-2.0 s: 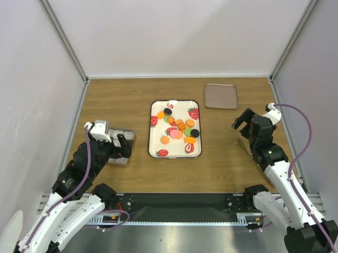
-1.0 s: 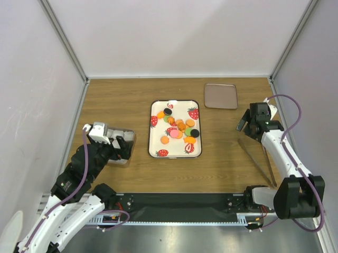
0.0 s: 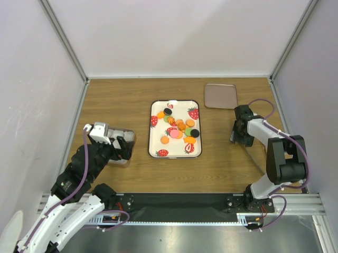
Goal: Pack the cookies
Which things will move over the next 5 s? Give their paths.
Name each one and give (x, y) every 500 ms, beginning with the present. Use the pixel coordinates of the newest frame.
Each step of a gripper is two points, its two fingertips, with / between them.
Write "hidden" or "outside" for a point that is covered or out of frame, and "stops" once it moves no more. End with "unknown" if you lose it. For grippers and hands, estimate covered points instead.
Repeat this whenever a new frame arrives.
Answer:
metal tongs: (260, 159) (245, 157) (234, 146) (234, 145) (234, 145) (234, 145) (235, 137) (202, 110) (185, 99) (180, 97) (173, 100)
robot's left gripper: (115, 138)/(134, 141) (116, 139)/(135, 141) (116, 139)/(135, 141) (116, 139)/(135, 141) (117, 139)/(135, 142) (118, 140)/(136, 142) (136, 141)/(151, 145) (170, 130)/(175, 132) (171, 125)/(175, 123) (173, 123)/(177, 121) (175, 121)/(176, 118)
robot's right gripper: (236, 143)/(245, 145) (238, 138)/(238, 138) (233, 124)/(234, 124) (237, 119)/(247, 124) (245, 141)/(253, 147) (246, 142)/(250, 145) (250, 135)/(250, 135) (205, 97)/(205, 97) (189, 87)/(189, 87) (184, 83)/(184, 83) (174, 88)/(174, 88)

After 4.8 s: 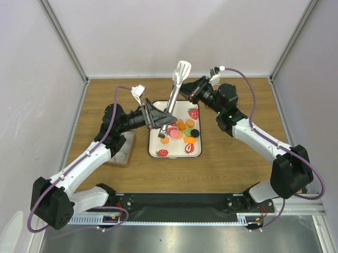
metal tongs: (173, 99) (173, 101) (173, 103) (173, 106) (173, 108) (174, 110) (170, 112) (160, 128) (154, 141) (155, 148) (156, 151)
robot's left gripper: (175, 121)/(177, 118) (174, 121)/(176, 118) (174, 122)/(175, 119) (173, 122)/(175, 120) (173, 122)/(175, 120) (171, 123)/(173, 123) (166, 125)/(170, 125) (153, 137)/(161, 137) (146, 149)/(155, 150) (146, 157)/(155, 159) (147, 160)/(156, 162)
robot's right gripper: (175, 86)/(175, 86) (175, 89)/(175, 89) (176, 91)/(176, 91) (176, 94)/(176, 94) (175, 95)/(175, 95) (182, 94)/(183, 98) (206, 103)/(210, 109) (218, 116)/(227, 119) (220, 120)/(229, 122) stops

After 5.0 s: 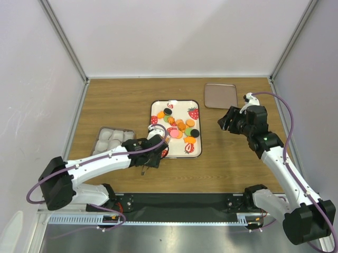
metal tongs: (156, 151) (156, 150) (149, 143) (125, 137) (107, 137) (105, 141) (104, 141) (104, 142) (104, 139) (140, 139) (159, 140)
round orange cookie: (165, 140) (165, 139) (158, 129) (128, 123) (105, 123) hidden hidden hidden hidden (105, 134) (105, 134)
robot's left gripper: (147, 160)/(156, 162) (149, 160)/(156, 162) (146, 152)/(152, 153) (118, 143)/(124, 141) (106, 148)/(112, 145) (105, 149)/(110, 145) (104, 150)/(109, 146) (102, 151)/(109, 146) (102, 149)/(109, 145) (137, 141)/(145, 141) (154, 152)/(163, 153)

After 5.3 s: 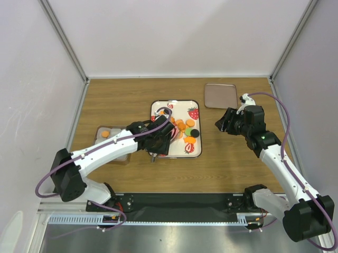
metal tongs: (164, 141) (164, 140) (165, 138) (165, 138) (164, 139) (159, 137) (138, 134) (116, 139) (114, 142) (113, 143) (113, 140)
round pink cookie: (174, 133) (174, 133) (174, 133) (173, 132) (172, 132) (167, 128) (144, 121) (118, 125) (115, 130) stops
robot's left gripper: (157, 151)/(166, 152) (158, 148)/(167, 150) (159, 147)/(168, 149) (160, 147)/(168, 148) (159, 148)/(167, 149) (158, 148)/(165, 149) (134, 140)/(141, 139) (112, 153)/(118, 150) (111, 152)/(117, 149) (111, 151)/(117, 148) (110, 149)/(118, 146)

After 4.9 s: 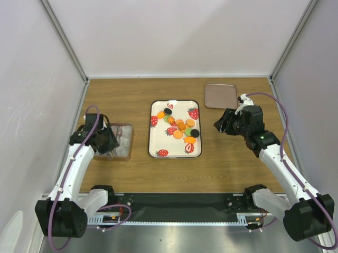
metal tongs: (113, 142) (114, 135) (148, 141) (166, 142) (168, 141) (169, 141) (166, 139) (136, 134) (121, 139) stops
round orange cookie: (178, 134) (178, 134) (178, 134) (178, 134) (178, 133) (178, 132) (175, 129) (142, 119) (125, 125) stops
robot's left gripper: (110, 150)/(118, 146) (109, 144)/(117, 140) (142, 147)/(151, 148) (158, 151)/(166, 153) (161, 149)/(170, 152) (163, 149)/(171, 151) (161, 145)/(167, 147) (136, 139)/(142, 139) (117, 149)/(123, 147) stops

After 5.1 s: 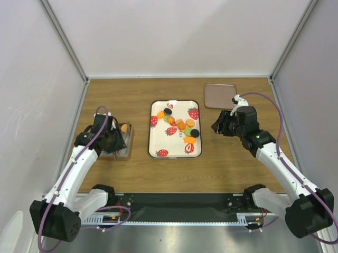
metal tongs: (120, 140) (120, 140) (143, 141) (168, 141) (182, 139) (185, 140) (186, 141) stops
robot's left gripper: (118, 149)/(125, 146) (117, 149)/(125, 146) (124, 139)/(132, 137) (163, 152)/(171, 154) (174, 146)/(182, 149) (177, 145)/(184, 149) (176, 145)/(183, 150) (177, 145)/(184, 150) stops

